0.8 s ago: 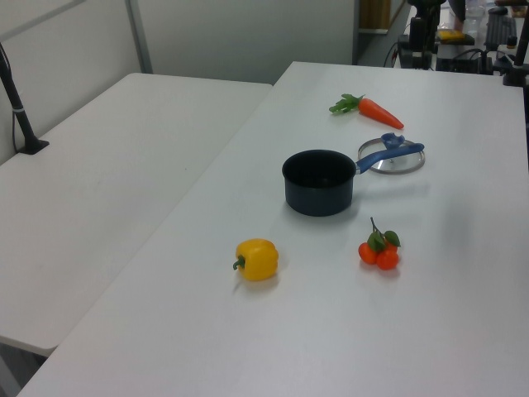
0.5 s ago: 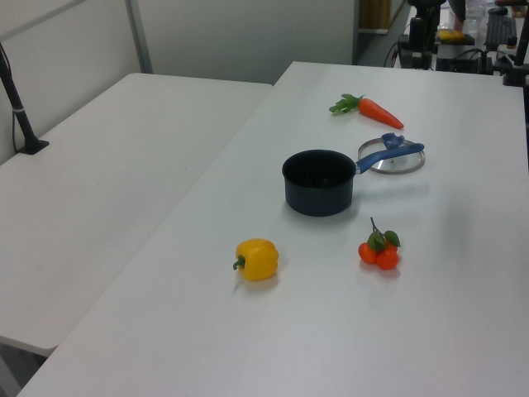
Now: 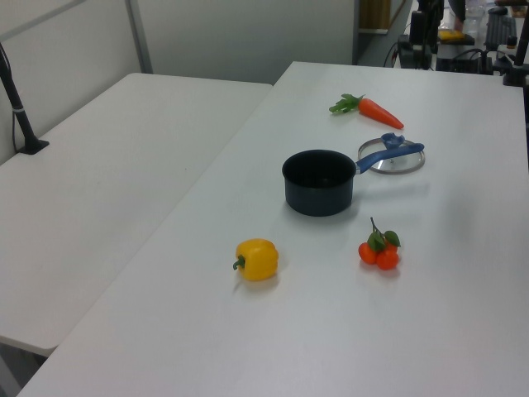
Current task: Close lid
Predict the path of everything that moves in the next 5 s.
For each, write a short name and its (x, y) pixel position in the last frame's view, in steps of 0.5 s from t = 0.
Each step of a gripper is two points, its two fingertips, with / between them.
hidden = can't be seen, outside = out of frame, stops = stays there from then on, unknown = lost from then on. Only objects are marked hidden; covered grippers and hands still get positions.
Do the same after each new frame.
glass lid with blue knob: (392, 154) (392, 154) (392, 154) (392, 154) (392, 154) (392, 154) (391, 152) (385, 128) (360, 116) (332, 130) (318, 147)
gripper: (432, 45)/(419, 61) (430, 57)/(413, 72) (418, 97)/(401, 111) (408, 118)/(392, 132) (402, 132)/(387, 147) (400, 135)/(386, 149) (399, 139)/(388, 149) (399, 116)/(388, 125) (370, 95)/(359, 103) (339, 112)/(331, 122) (324, 131)/(317, 142)

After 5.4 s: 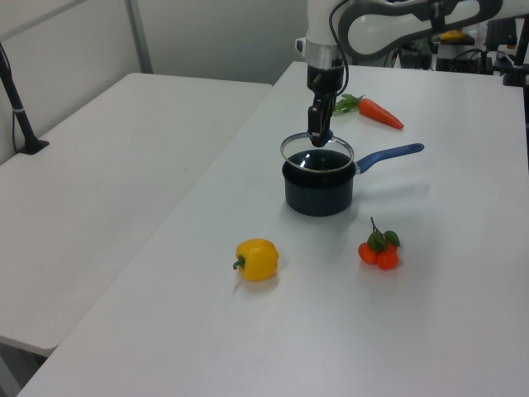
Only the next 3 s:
glass lid with blue knob: (317, 151) (317, 156) (319, 161) (319, 165) stops
gripper: (324, 133)/(317, 144) (323, 137)/(317, 149) (324, 141)/(318, 153) (325, 147)/(318, 159) (326, 142)/(316, 160) (333, 125)/(323, 144) (374, 66)/(360, 82)

